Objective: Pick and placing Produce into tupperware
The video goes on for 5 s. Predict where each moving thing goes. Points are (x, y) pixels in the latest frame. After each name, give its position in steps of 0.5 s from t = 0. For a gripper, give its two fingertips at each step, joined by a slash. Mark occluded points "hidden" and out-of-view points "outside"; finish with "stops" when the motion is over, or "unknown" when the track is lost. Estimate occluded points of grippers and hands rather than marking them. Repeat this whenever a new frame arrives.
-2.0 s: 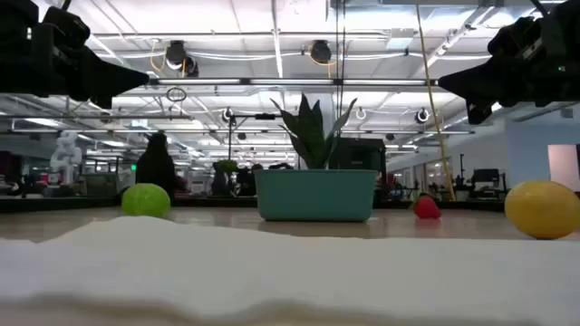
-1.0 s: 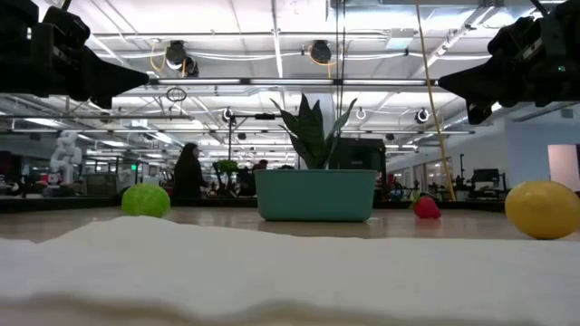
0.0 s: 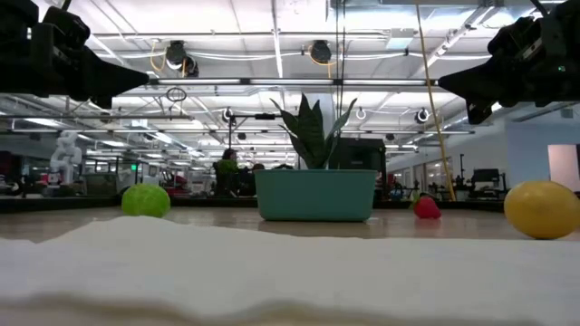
robot's left gripper: (149, 79)/(148, 79) (149, 79)/(148, 79) (149, 79)/(148, 79) (149, 75)/(149, 75) (148, 65)/(148, 65) (146, 45)/(146, 45) (154, 61)/(154, 61) (164, 73)/(164, 73) (163, 83)/(163, 83) (170, 84)/(170, 84) (184, 92)/(185, 90)
robot's right gripper: (441, 92)/(441, 92) (441, 92)/(441, 92) (441, 92)/(441, 92) (441, 92)/(441, 92) (441, 92)/(441, 92) (441, 86)/(441, 86) (440, 66)/(440, 66) (430, 85)/(430, 85) stops

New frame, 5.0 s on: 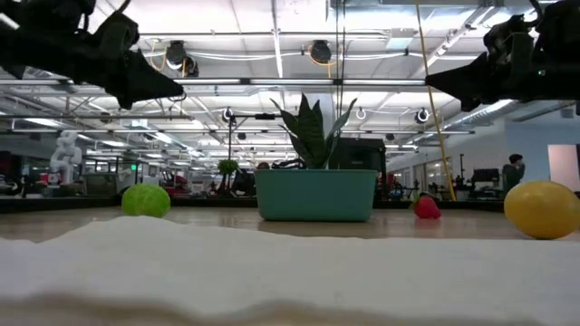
green toy cabbage: (146, 201) (146, 201) (146, 201) (146, 201) (146, 201) (146, 201) (146, 201) (146, 201) (147, 200) (160, 167) (176, 115)
robot's left gripper: (184, 92)/(185, 90) (195, 99)/(190, 79) (175, 139)/(166, 116) (158, 173)/(147, 153) (155, 193)/(145, 184) (157, 192)/(148, 185) (157, 206)/(146, 202) (159, 220)/(146, 221) (157, 219)/(147, 221) (171, 187)/(157, 185) (192, 124)/(180, 120)
robot's right gripper: (427, 88)/(427, 88) (428, 93)/(428, 93) (428, 99)/(428, 99) (429, 102)/(429, 102) stops

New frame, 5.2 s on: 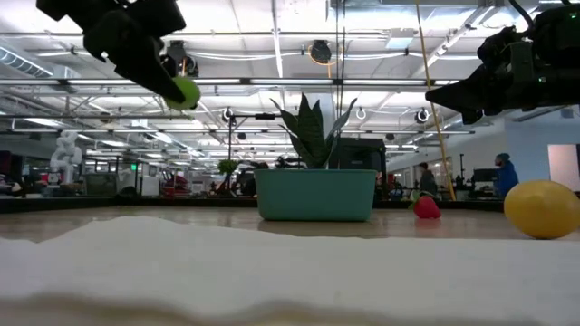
green toy cabbage: (181, 93) (204, 88) (226, 83) (250, 79) (277, 77) (299, 84) (303, 114) (304, 131) (309, 134) (317, 154) (312, 162)
robot's left gripper: (195, 106)/(185, 102) (210, 75)/(203, 67) (235, 90)/(234, 80) (263, 96)/(260, 77) (287, 96)/(281, 73) (311, 91)/(304, 70) (313, 135)/(296, 122) (320, 144)/(302, 138) (323, 147)/(301, 141) (332, 167)/(309, 164) (322, 173)/(298, 169)

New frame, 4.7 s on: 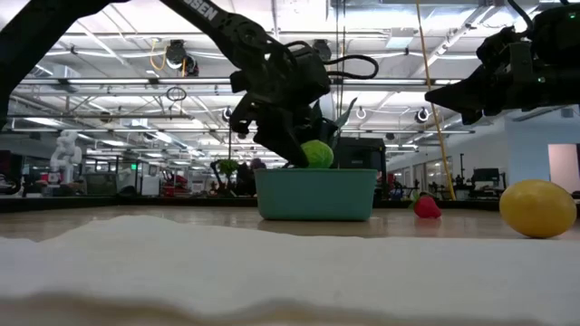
green toy cabbage: (315, 158) (310, 166) hidden (302, 183) (301, 183) hidden hidden hidden hidden hidden hidden
robot's left gripper: (329, 169)/(305, 167) (321, 181)/(297, 177) (315, 196)/(289, 195) (315, 196)/(290, 194) (308, 199)/(286, 194) (308, 202)/(289, 199) (308, 201)/(290, 198) (309, 202)/(287, 199) (305, 214)/(285, 210) (310, 213)/(289, 209) (313, 213)/(290, 210)

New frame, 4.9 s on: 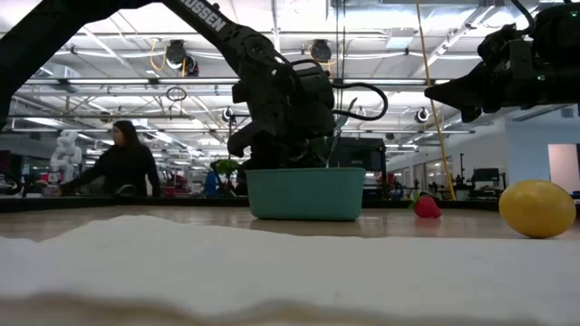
robot's left gripper: (313, 213)/(289, 209) (312, 214)/(290, 212) (317, 212)/(305, 208) (322, 211)/(307, 212) (319, 212)/(306, 213) (316, 213)/(310, 211) (319, 211)/(312, 211) (325, 199)/(318, 197) (325, 188)/(318, 186) (336, 140)/(331, 136) (322, 131)/(322, 131)

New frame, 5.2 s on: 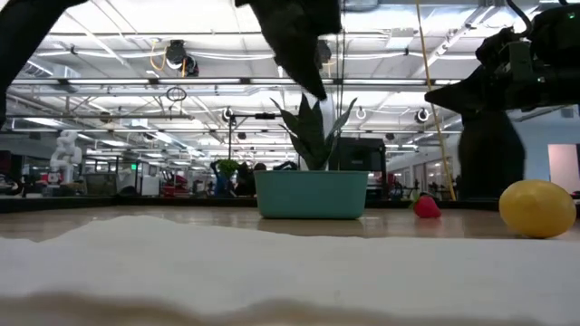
robot's left gripper: (323, 99)/(323, 99) (291, 29)/(291, 29) (254, 28)/(254, 28) (220, 51)/(220, 51) (206, 41)/(206, 41) (187, 22)/(187, 22) (175, 39)/(175, 39) (159, 41)/(159, 41) (155, 61)/(155, 61) (150, 87)/(150, 87) (147, 77)/(147, 77)

